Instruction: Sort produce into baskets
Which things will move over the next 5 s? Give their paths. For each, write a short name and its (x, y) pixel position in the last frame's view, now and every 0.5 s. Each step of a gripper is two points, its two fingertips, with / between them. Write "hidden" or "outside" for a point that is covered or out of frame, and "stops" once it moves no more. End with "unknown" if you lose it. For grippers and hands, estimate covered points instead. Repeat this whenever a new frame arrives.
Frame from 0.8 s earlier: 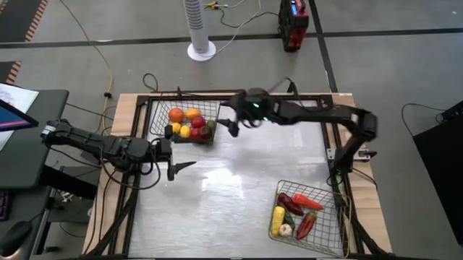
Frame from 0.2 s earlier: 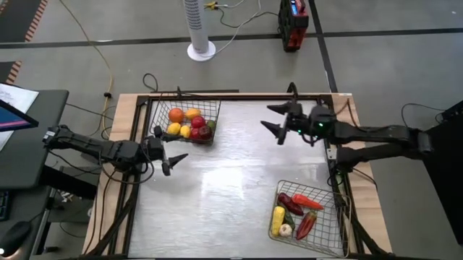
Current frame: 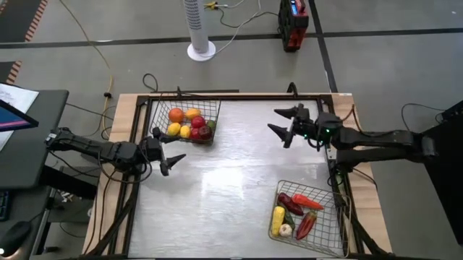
black computer mouse: (15, 238) (18, 235) (23, 231) (23, 231) (23, 231) (23, 231) (23, 231) (23, 231) (22, 231) (20, 233) (19, 234)
robot's right gripper: (267, 124)/(273, 109) (285, 123)/(293, 111) (296, 127)/(303, 115) (295, 130)/(299, 119) (292, 133)/(297, 122) stops

